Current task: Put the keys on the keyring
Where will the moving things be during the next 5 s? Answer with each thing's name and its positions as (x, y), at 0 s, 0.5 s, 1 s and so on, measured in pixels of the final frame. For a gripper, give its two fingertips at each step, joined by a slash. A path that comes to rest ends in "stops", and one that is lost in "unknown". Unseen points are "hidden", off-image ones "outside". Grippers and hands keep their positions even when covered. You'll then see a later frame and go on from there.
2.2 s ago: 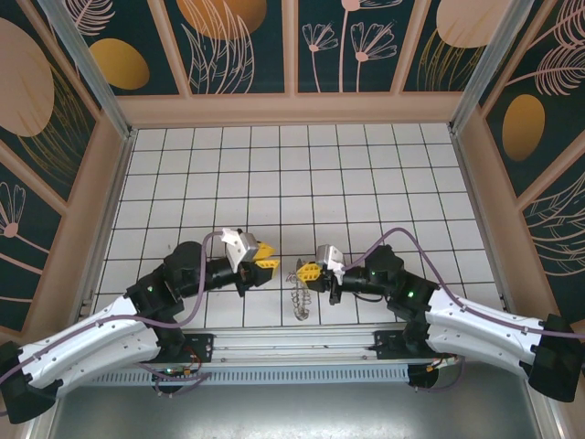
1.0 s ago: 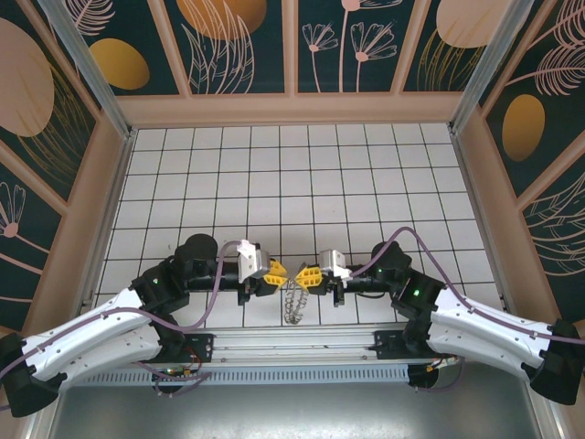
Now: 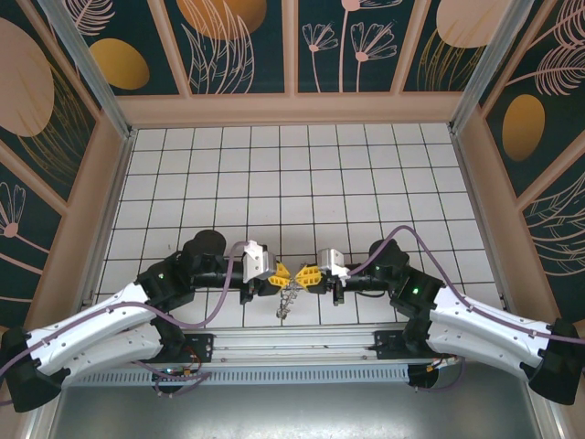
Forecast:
metal hoop with small keyrings: (292, 291) (295, 291) (298, 292) (296, 286) (294, 281) (294, 279) (294, 282) (295, 284) (295, 282) (292, 284) (290, 287)
robot's left gripper: (289, 276)/(290, 282) (291, 276)/(291, 281) (293, 277)/(293, 281) (294, 275)/(294, 275) (292, 269)/(292, 269) (291, 268)/(291, 268) (291, 269)/(291, 269) (291, 270)/(291, 270) (291, 270)/(291, 270) (290, 268)/(290, 268) (286, 269)/(286, 270)
robot's right gripper: (297, 279)/(297, 279) (297, 280)/(297, 279) (296, 279)/(296, 279) (297, 276)/(297, 276) (300, 274)/(301, 263) (304, 268)/(306, 257) (300, 271)/(302, 261) (297, 271)/(298, 265) (297, 272)/(298, 266) (299, 269)/(299, 269) (301, 266)/(301, 265)

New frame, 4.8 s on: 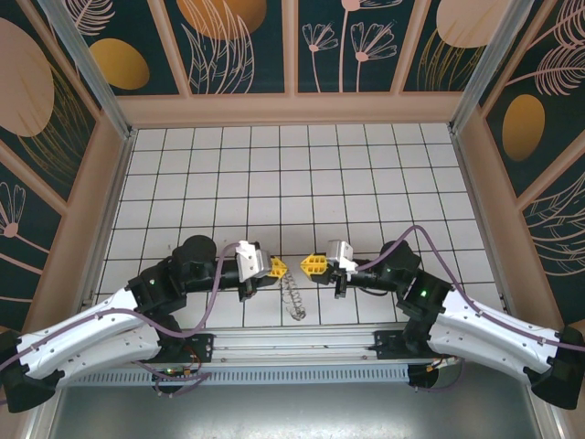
metal hoop with small keyrings: (290, 288) (292, 284) (287, 286) (289, 289) (290, 287) (292, 285) (292, 281) (287, 276) (289, 275) (282, 283) (282, 285)
robot's right gripper: (301, 266)/(301, 265) (301, 270)/(302, 263) (296, 278)/(298, 264) (292, 279)/(294, 266) (290, 276)/(292, 266) (290, 274)/(290, 273) (290, 269)/(290, 268) (293, 261)/(293, 261) (294, 258)/(294, 258) (294, 255)/(294, 255) (294, 261)/(297, 251)

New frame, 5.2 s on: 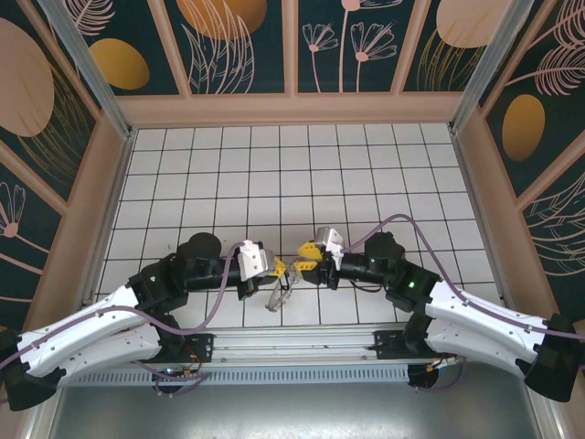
robot's right gripper: (294, 264)/(298, 253) (291, 273)/(294, 257) (285, 278)/(289, 262) (294, 271)/(299, 255) (296, 265)/(302, 250) (293, 273)/(297, 259) (291, 278)/(294, 265) (290, 282)/(293, 270) (291, 288)/(293, 276) (292, 297)/(294, 285) (298, 288)/(305, 266)

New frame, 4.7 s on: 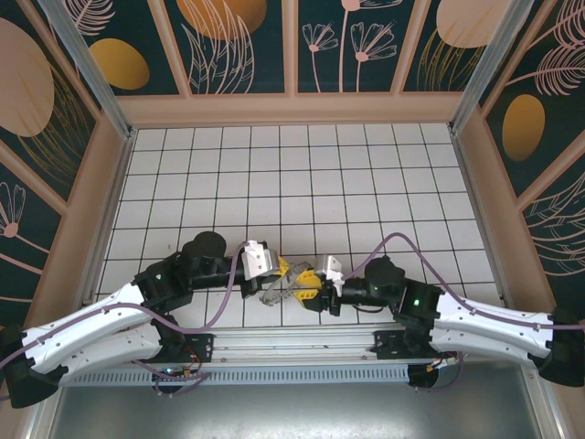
metal hoop with small keyrings: (286, 284) (285, 291) (285, 297) (283, 295) (284, 293) (289, 275) (293, 264) (296, 268) (298, 273) (295, 287) (293, 287)
key with black tag: hidden hidden hidden hidden hidden (279, 254) (282, 257) (284, 265) (285, 273) (288, 294) (289, 294)
robot's left gripper: (287, 267)/(287, 267) (288, 274)/(288, 274) (287, 282)/(287, 282) (287, 284)/(287, 284) (287, 282)/(287, 282) (284, 269)/(284, 270) (284, 263)/(285, 269) (282, 261)/(285, 270) (281, 254)/(283, 265) (283, 267)/(283, 279) (286, 272)/(287, 284)
robot's right gripper: (294, 294)/(296, 282) (297, 288)/(306, 264) (293, 292)/(302, 269) (289, 291)/(292, 277) (289, 288)/(290, 282) (292, 265)/(294, 263) (293, 253)/(295, 250) (297, 249)/(299, 246) (293, 267)/(294, 264) (291, 283)/(292, 280) (292, 284)/(293, 281)

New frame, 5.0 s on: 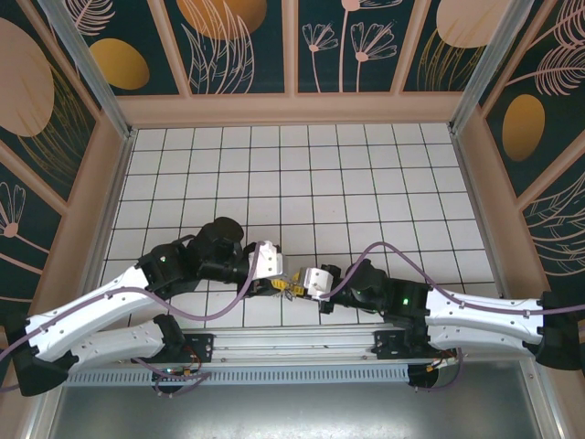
metal hoop with small keyrings: (293, 287) (292, 285) (291, 286) (290, 286) (289, 285) (291, 280) (291, 270) (288, 259) (286, 249) stops
key with black tag: (289, 294) (290, 292) (289, 291) (288, 291) (291, 289) (292, 284) (290, 276) (287, 267) (285, 257) stops
robot's left gripper: (286, 272)/(287, 284) (289, 275)/(289, 285) (290, 280)/(290, 284) (289, 282)/(289, 282) (291, 278)/(291, 278) (291, 276)/(291, 276) (287, 257)/(287, 257) (282, 247)/(282, 247) stops
robot's right gripper: (292, 284)/(293, 281) (293, 283)/(293, 279) (292, 282)/(292, 279) (292, 283)/(292, 279) (294, 279)/(295, 276) (296, 277)/(300, 263) (307, 261)/(313, 250) (296, 256)/(299, 251) (290, 256)/(294, 249) (290, 248)/(291, 246) (287, 251)/(288, 251)

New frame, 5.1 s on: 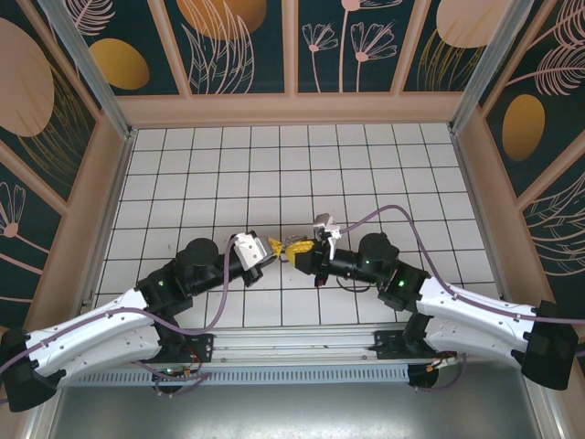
metal hoop with small keyrings: (285, 248) (286, 247) (286, 245) (287, 245) (287, 248) (288, 249) (288, 249) (290, 250) (293, 249) (296, 252) (287, 257)
robot's left gripper: (280, 245)/(280, 245) (279, 244)/(279, 244) (279, 242)/(279, 242) (279, 243)/(279, 244) (280, 247)/(280, 247) (281, 249)/(281, 249) (282, 248)/(282, 248) (281, 247)/(281, 247) (282, 248)/(282, 248) (277, 245)/(284, 257) (270, 243)/(277, 256)
robot's right gripper: (287, 251)/(288, 251) (289, 249)/(289, 249) (290, 249)/(291, 249) (297, 256)/(300, 248) (291, 262)/(294, 254) (285, 263)/(286, 256) (285, 263)/(285, 257) (286, 260)/(286, 259) (295, 252)/(295, 251) (293, 239)/(293, 239) (293, 247)/(293, 247)

